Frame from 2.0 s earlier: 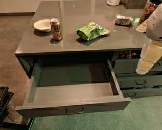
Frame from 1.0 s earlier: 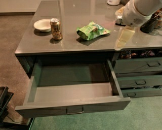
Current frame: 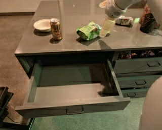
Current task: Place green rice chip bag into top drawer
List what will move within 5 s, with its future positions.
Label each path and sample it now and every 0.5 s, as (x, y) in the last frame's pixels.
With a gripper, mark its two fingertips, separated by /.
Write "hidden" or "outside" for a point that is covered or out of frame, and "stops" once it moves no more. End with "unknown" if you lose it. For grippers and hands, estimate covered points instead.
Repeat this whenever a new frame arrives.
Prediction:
robot gripper: (99, 6)/(102, 36) (96, 8)/(100, 37) (93, 10)/(98, 38) (89, 12)/(95, 39) (87, 14)/(93, 40) (86, 17)/(92, 40) (85, 23)/(88, 36) (85, 25)/(88, 33) (85, 25)/(87, 31) (86, 25)/(88, 31) (87, 25)/(88, 31)

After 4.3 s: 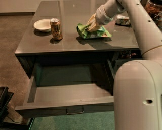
green rice chip bag: (93, 31) (94, 32) (95, 35) (97, 37) (98, 41) (96, 53) (89, 67) (81, 78) (78, 83) (79, 83) (79, 82)
robot gripper: (86, 25)/(88, 31) (87, 25)/(88, 31) (89, 28)/(90, 34) (90, 30)/(92, 36) (91, 34)/(93, 40) (89, 45)/(90, 52) (82, 59)/(84, 66) (75, 72)/(77, 79) (71, 78)/(73, 84) stops

